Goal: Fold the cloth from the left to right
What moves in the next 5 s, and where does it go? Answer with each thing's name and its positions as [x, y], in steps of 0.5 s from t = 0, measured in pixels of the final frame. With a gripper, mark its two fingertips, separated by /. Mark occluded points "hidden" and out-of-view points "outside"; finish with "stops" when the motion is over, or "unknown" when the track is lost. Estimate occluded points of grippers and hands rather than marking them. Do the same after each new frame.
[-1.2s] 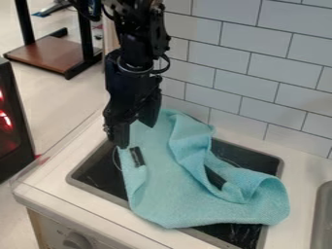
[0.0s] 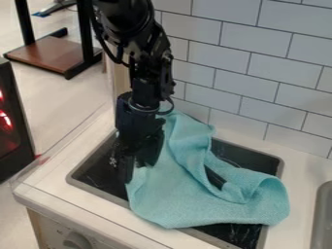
light blue cloth: [190, 177] [190, 177] [191, 177] [171, 173] [162, 172] [172, 171] [186, 166] [191, 172] [193, 177] [190, 179] [191, 181]
black robot gripper: [126, 182]/[151, 165] [131, 186]/[157, 168] [140, 181]/[154, 172] [122, 166]/[132, 158] [117, 146]/[125, 140] [141, 120]/[149, 115] [201, 115]/[209, 109] [218, 140]/[226, 134] [224, 157]/[233, 150] [214, 156]/[230, 145] [212, 142]/[236, 126]

